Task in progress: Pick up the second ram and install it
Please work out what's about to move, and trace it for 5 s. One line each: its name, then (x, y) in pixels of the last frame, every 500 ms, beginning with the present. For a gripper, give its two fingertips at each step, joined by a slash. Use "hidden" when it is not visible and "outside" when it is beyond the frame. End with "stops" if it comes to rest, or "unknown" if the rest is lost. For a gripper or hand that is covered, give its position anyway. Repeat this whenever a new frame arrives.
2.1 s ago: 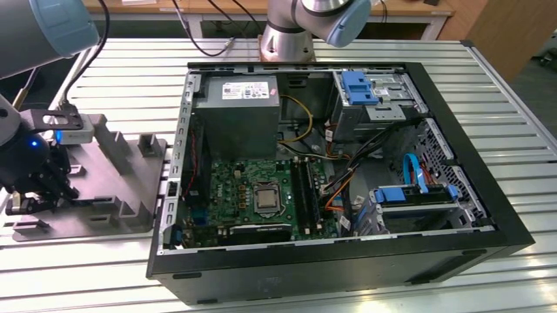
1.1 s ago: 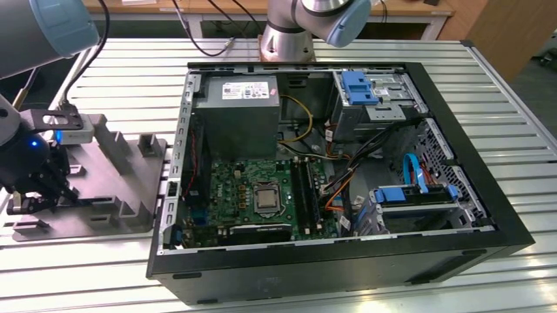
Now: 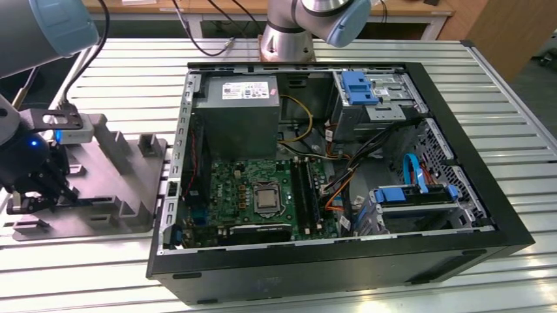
blue RAM stick: (71, 205) (69, 204) (67, 202) (65, 200) (61, 197) (55, 191) (49, 184) (43, 178) (37, 172) (25, 162) (14, 152)
gripper: (74, 205)/(74, 206) (73, 205)/(73, 205) (73, 204)/(73, 205) (70, 202)/(70, 203) (66, 199)/(66, 200) (61, 194)/(61, 195) (54, 189)/(54, 189) (46, 182)/(46, 183) (37, 174)/(37, 175) (26, 165)/(26, 166) (15, 155)/(14, 156)

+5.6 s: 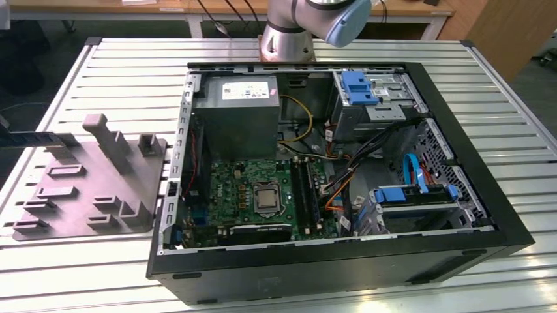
blue RAM stick: (3, 140) (0, 131) (0, 126) (0, 124) (0, 124) (6, 124) (18, 123) (30, 123) (45, 123) (60, 122) (75, 122)
gripper: outside outside outside outside outside (4, 128)/(4, 129) (18, 127)/(18, 128) (32, 127)/(32, 128) (46, 126)/(46, 127) (62, 126)/(61, 127) (78, 125)/(77, 126)

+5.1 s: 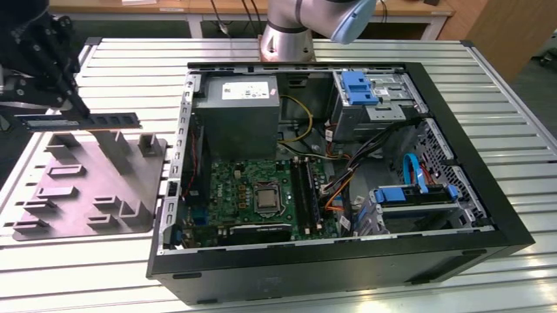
blue RAM stick: (78, 122) (94, 121) (111, 121) (130, 120) (149, 119) (169, 119) (187, 118) (205, 117) (224, 117) (240, 116) (256, 116)
gripper: (81, 125)/(81, 126) (96, 124)/(95, 125) (113, 124)/(113, 125) (133, 123)/(132, 124) (152, 122)/(152, 123) (171, 122)/(171, 123) (190, 121)/(190, 122) (209, 120)/(208, 121) (227, 120)/(227, 120) (245, 119)/(245, 120) (263, 118)/(263, 119)

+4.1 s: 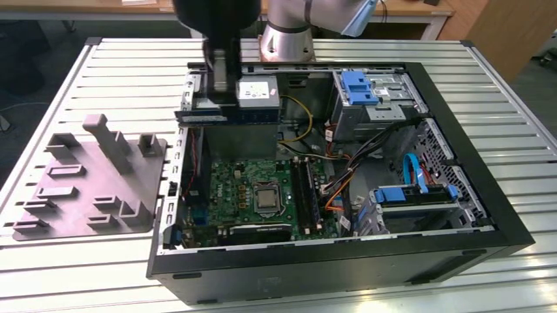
blue RAM stick: (227, 116) (243, 116) (260, 116) (276, 116) (277, 121) (278, 125) (277, 128) (276, 132) (276, 135) stops
gripper: (231, 119)/(231, 120) (249, 119)/(249, 120) (267, 118)/(267, 119) (279, 119)/(279, 120) (281, 123)/(281, 124) (281, 127)/(281, 128) (281, 131)/(281, 132) (281, 135)/(281, 135) (281, 137)/(281, 138) stops

